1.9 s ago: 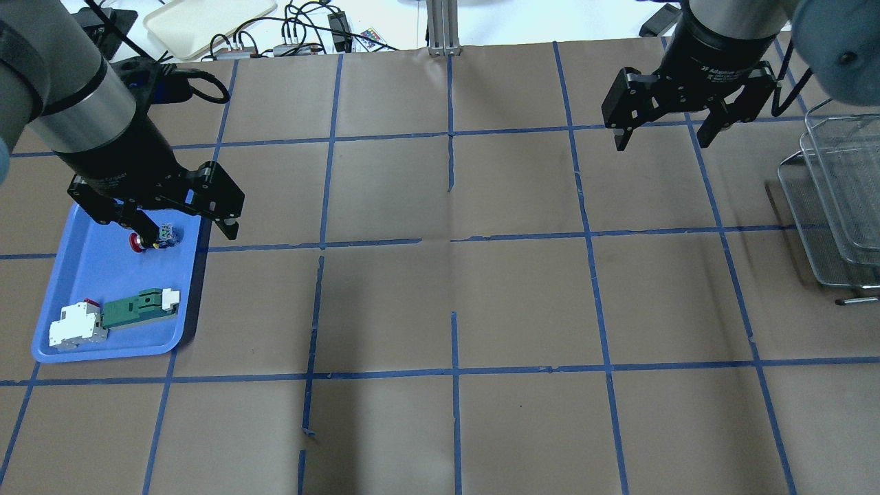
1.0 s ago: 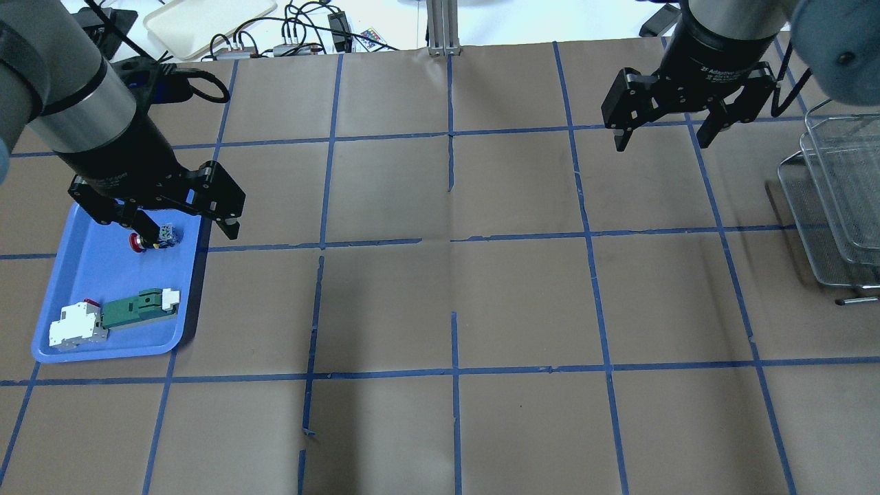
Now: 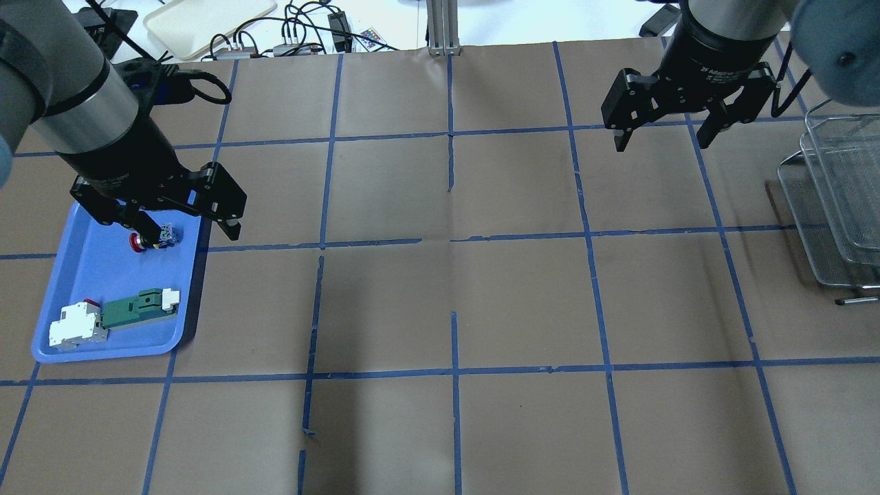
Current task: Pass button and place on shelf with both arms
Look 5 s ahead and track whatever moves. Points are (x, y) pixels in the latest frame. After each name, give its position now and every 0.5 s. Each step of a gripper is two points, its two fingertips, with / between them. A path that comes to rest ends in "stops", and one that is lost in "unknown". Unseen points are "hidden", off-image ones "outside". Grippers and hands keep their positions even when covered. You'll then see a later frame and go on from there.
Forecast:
robot's left gripper: (161, 238)/(235, 234) (157, 220)/(229, 216) (109, 206)/(176, 178) (67, 203)/(112, 154) (75, 201)/(100, 151) (99, 217)/(112, 170) (124, 230)/(131, 186) (135, 242)/(141, 201) (131, 251)/(137, 210) (131, 262)/(137, 222) (140, 270)/(145, 238)

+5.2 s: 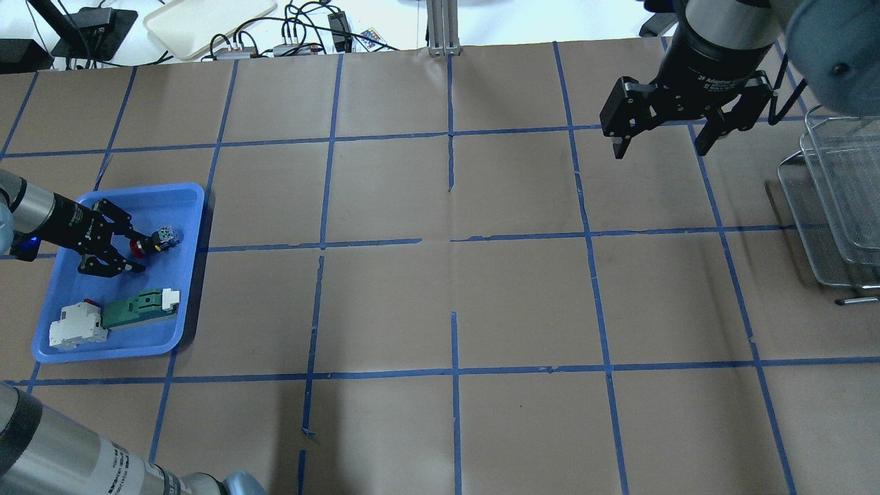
red push button switch: (154, 242) (152, 239) (145, 218) (207, 167) (316, 149) (394, 147) (449, 148) (474, 150) (481, 147) stops
robot's left gripper: (141, 269)/(145, 241) (139, 258)/(141, 241) (131, 236)/(135, 218) (182, 178)/(191, 158) (295, 166)/(305, 145) (383, 167)/(392, 143) (427, 175)/(435, 150) (451, 179)/(459, 153) stops
robot's right gripper: (621, 153)/(697, 150) (621, 153)/(697, 150) (621, 153)/(697, 150) (610, 153)/(682, 146) (609, 149)/(670, 124) (598, 163)/(633, 121) (600, 183)/(597, 121) (581, 183)/(562, 116) (550, 179)/(538, 112) (512, 172)/(508, 109) (502, 175)/(500, 114)

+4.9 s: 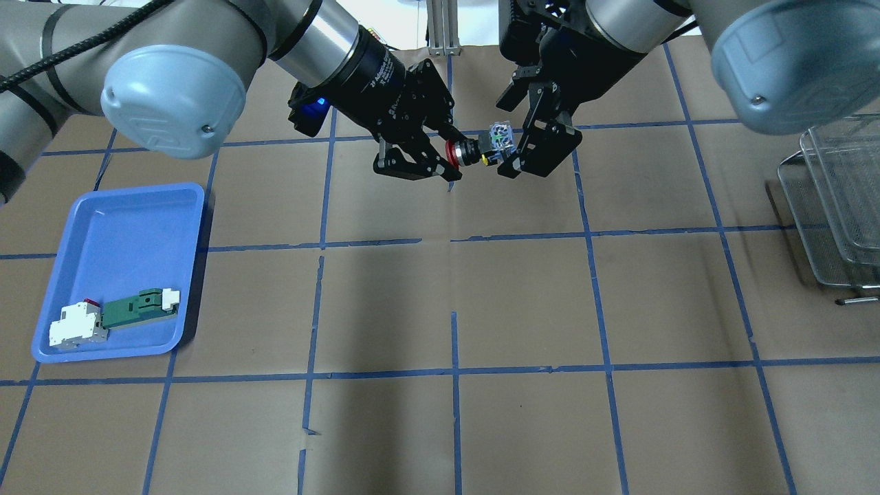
red push button switch: (484, 146) (485, 145) (485, 143) (485, 143) (495, 142) (563, 132) (719, 108) (832, 138) (855, 148) (866, 155) (876, 161)
robot's left gripper: (457, 177)/(465, 151) (460, 176)/(468, 149) (461, 175)/(468, 148) (457, 176)/(466, 146) (420, 186)/(443, 123) (245, 171)/(293, 125) (160, 165)/(227, 140) (151, 176)/(224, 162) (152, 184)/(224, 181) (156, 206)/(227, 203) (162, 215)/(233, 213)
robot's right gripper: (504, 174)/(502, 112) (494, 180)/(491, 122) (494, 167)/(492, 137) (495, 166)/(493, 138) (500, 166)/(498, 138) (572, 151)/(570, 125) (727, 124)/(724, 99) (851, 152)/(846, 129) outside outside outside

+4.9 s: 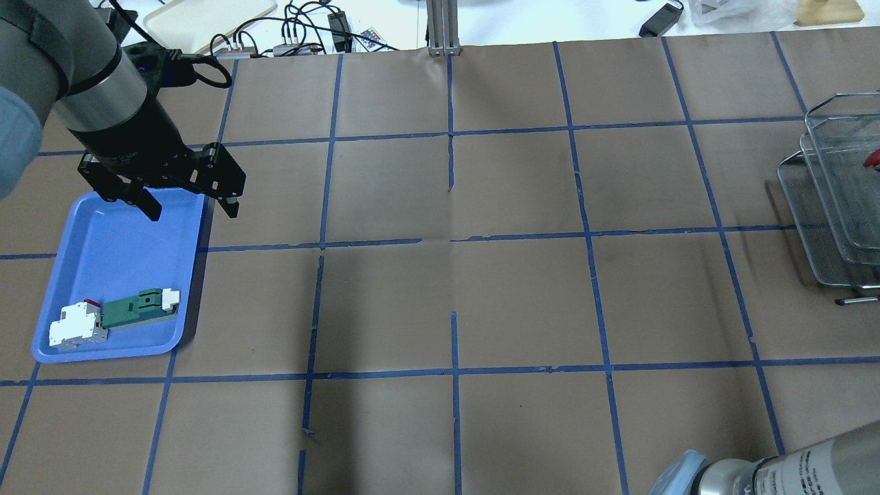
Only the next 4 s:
robot's right gripper: outside outside (771, 128)/(782, 76) (600, 146)/(638, 103) (611, 144)/(676, 111) (606, 138)/(674, 123) (615, 133)/(686, 126) (625, 127)/(699, 122) (624, 126)/(698, 122)

